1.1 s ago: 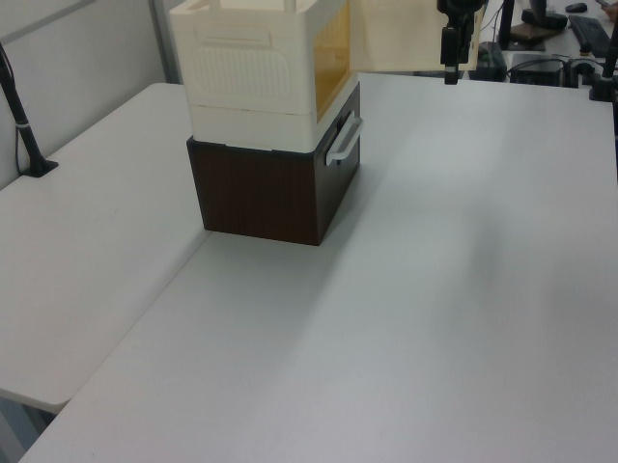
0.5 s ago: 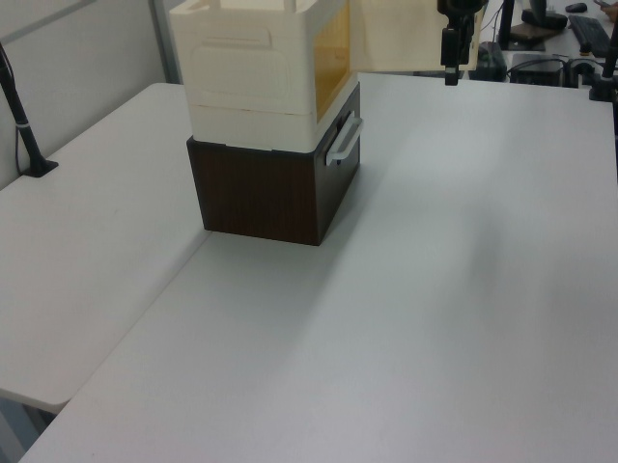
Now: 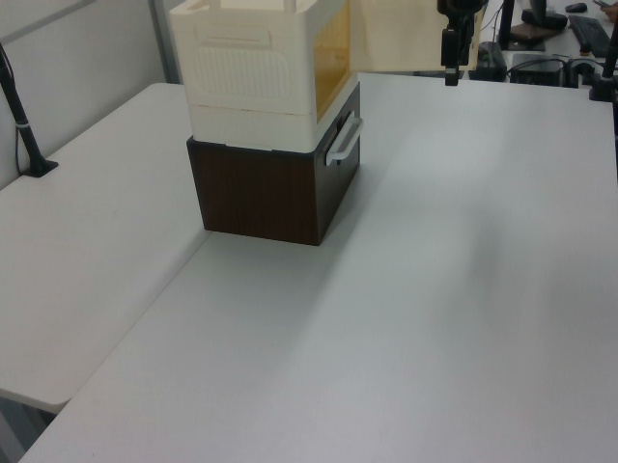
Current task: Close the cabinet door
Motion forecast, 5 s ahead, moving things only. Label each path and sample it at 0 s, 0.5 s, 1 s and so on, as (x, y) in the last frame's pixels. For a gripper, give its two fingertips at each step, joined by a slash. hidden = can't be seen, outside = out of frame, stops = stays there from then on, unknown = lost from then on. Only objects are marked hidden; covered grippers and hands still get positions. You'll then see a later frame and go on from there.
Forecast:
cream cabinet door with orange handle: (416, 32) (416, 32) (416, 32) (416, 32) (416, 32) (415, 35) (393, 48) (352, 57) (335, 58) stops
gripper: (462, 66)/(452, 85) (458, 80)/(455, 84) (456, 70)/(456, 71) outside outside outside (447, 16)/(447, 16) (440, 45)/(440, 45) (429, 83)/(429, 83) (386, 97)/(386, 98) (344, 70)/(344, 70)

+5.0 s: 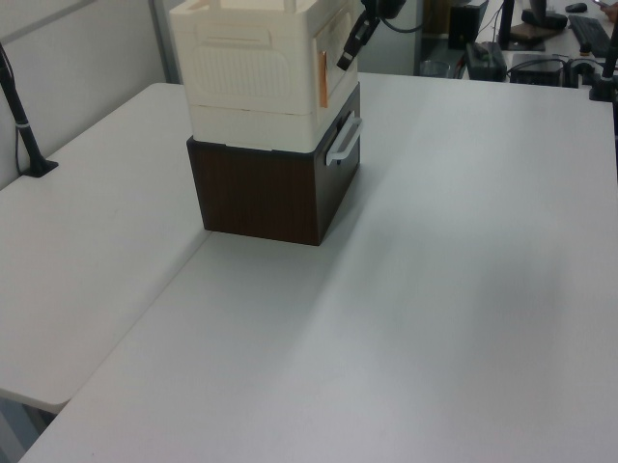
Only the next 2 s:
gripper: (341, 68)/(341, 68) (334, 63)/(334, 63) (340, 73)/(339, 73) (405, 105)/(405, 105) (441, 97)/(437, 104)

